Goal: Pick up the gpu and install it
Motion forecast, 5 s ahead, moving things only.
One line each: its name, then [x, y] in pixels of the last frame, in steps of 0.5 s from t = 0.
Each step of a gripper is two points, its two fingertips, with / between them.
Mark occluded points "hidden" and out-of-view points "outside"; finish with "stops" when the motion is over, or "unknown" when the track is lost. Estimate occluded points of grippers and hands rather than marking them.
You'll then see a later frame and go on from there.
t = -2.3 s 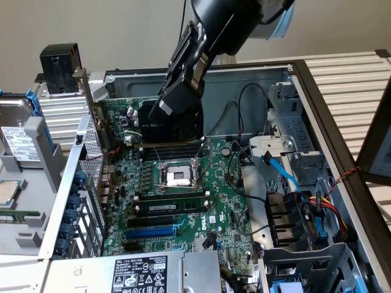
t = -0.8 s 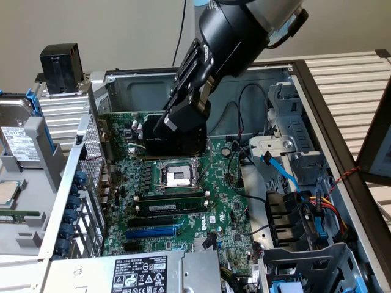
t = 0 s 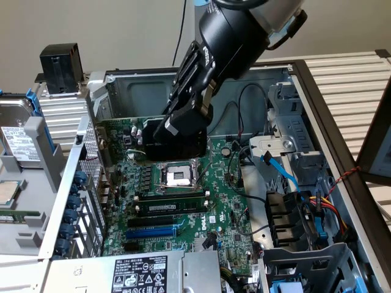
green graphics card with black cooler: [151, 139] [149, 138] [148, 138] [149, 140] [149, 142] [148, 145] [147, 148] [147, 153] [147, 158] [147, 163] [145, 169]
black two-finger gripper: [158, 138]/[160, 130] [157, 137]/[158, 129] [155, 137]/[156, 129] [156, 139]/[157, 131] [156, 140]/[157, 132] [156, 143]/[156, 136] [155, 147]/[155, 139] [155, 151]/[155, 143] [155, 156]/[155, 148] [155, 161]/[155, 153] [153, 167]/[153, 159]

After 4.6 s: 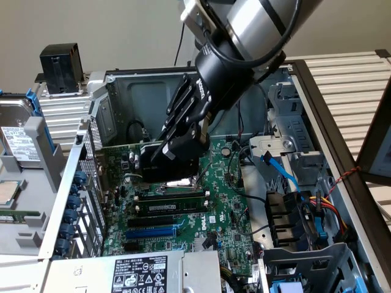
green graphics card with black cooler: [147, 164] [145, 170] [146, 174] [146, 176] [146, 178] [146, 181] [145, 184] [145, 186] stops
black two-finger gripper: [155, 162]/[155, 154] [154, 167]/[153, 160] [154, 171]/[154, 163] [155, 174]/[154, 166] [154, 176]/[154, 168] [154, 179]/[154, 171] [153, 182]/[153, 174] [153, 184]/[153, 176] stops

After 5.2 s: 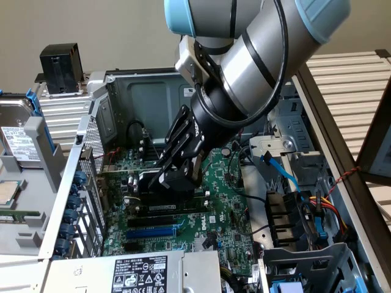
green graphics card with black cooler: [144, 188] [144, 189] [144, 190] [144, 191] [144, 193] [144, 195] [144, 197] [144, 199] stops
black two-finger gripper: [152, 187]/[152, 179] [152, 187]/[152, 179] [152, 188]/[152, 180] [152, 190]/[152, 183] [152, 193]/[152, 185] [152, 195]/[152, 187] [152, 197]/[152, 189] [152, 198]/[152, 190] stops

